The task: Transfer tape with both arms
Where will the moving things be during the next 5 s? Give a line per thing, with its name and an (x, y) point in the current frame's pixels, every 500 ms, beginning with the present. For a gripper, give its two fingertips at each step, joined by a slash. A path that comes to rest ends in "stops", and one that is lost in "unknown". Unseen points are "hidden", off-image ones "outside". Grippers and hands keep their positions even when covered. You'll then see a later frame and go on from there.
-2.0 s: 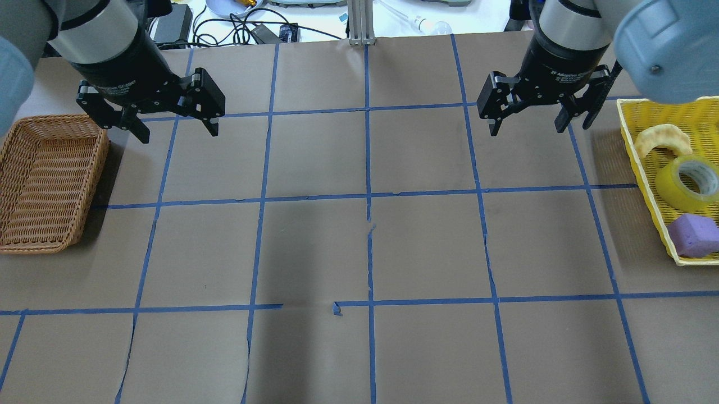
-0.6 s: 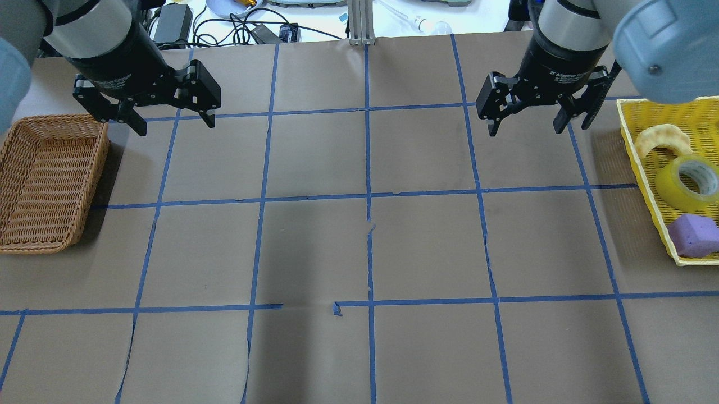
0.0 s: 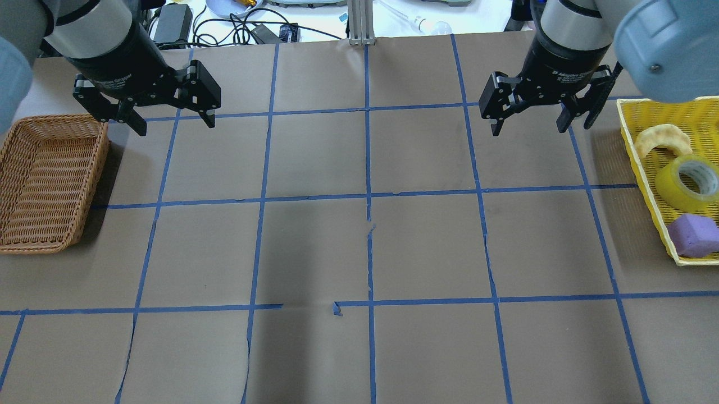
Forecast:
yellow tape roll: (689, 183) (689, 183) (689, 183) (689, 183) (689, 183) (689, 183) (689, 183) (688, 183) (686, 178) (683, 150) (557, 143)
robot's right gripper: (496, 131)/(557, 129) (494, 130)/(554, 128) (492, 128)/(552, 126) (541, 116)/(599, 111) (653, 111)/(705, 101) (703, 138)/outside (700, 167)/outside (683, 183)/(714, 175) (695, 180)/(704, 178) (702, 151)/(712, 149) (566, 136)/(577, 135)

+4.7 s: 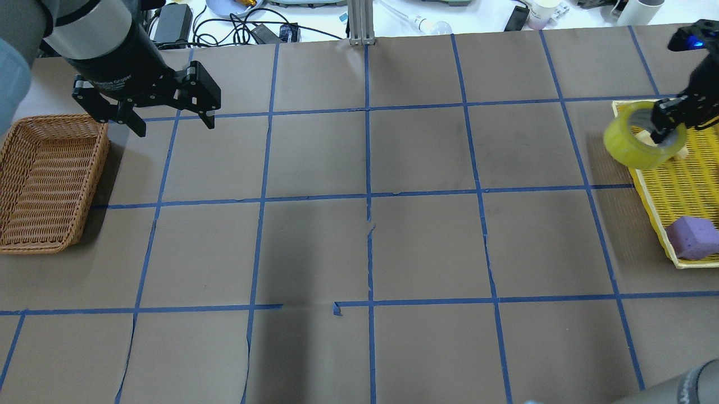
yellow tape roll: (644, 136) (491, 148) (397, 182) (370, 223) (371, 240) (371, 244) (371, 244) (360, 225) (346, 199) (228, 166) (106, 178)
robot's left gripper: (147, 132)/(210, 124) (146, 132)/(209, 124) (144, 132)/(207, 125) (155, 142)/(216, 133) (210, 188)/(257, 167) (273, 222)/(312, 196) (325, 254)/(358, 227) (351, 265)/(369, 251) (325, 216)/(334, 211) (198, 172)/(209, 170) (83, 176)/(93, 177)
robot's right gripper: (657, 139)/(667, 138) (498, 146)/(509, 146) (404, 190)/(414, 191) (385, 232)/(395, 234) (387, 246)/(398, 248) (380, 214)/(417, 219) (427, 155)/(475, 158) (473, 132)/(527, 131) (498, 121)/(554, 122) (500, 112)/(559, 115) (495, 95)/(553, 97)

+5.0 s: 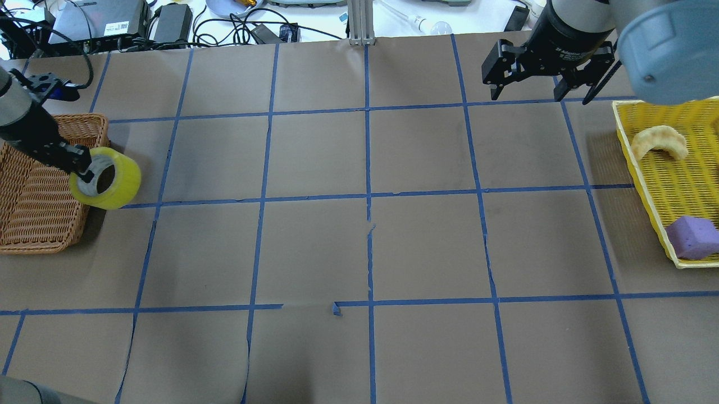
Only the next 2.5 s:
yellow tape roll: (106, 178) (52, 172) (44, 173) (52, 175) stops
robot's left gripper: (83, 176)/(93, 177) (15, 159)/(24, 163) (1, 166)/(16, 172) (30, 142)/(67, 150) (114, 125)/(167, 121) (178, 135)/(237, 126)
robot's right gripper: (495, 95)/(553, 97) (500, 112)/(559, 113) (501, 114)/(561, 114) (500, 111)/(560, 112) (501, 121)/(561, 122) (499, 140)/(559, 141)

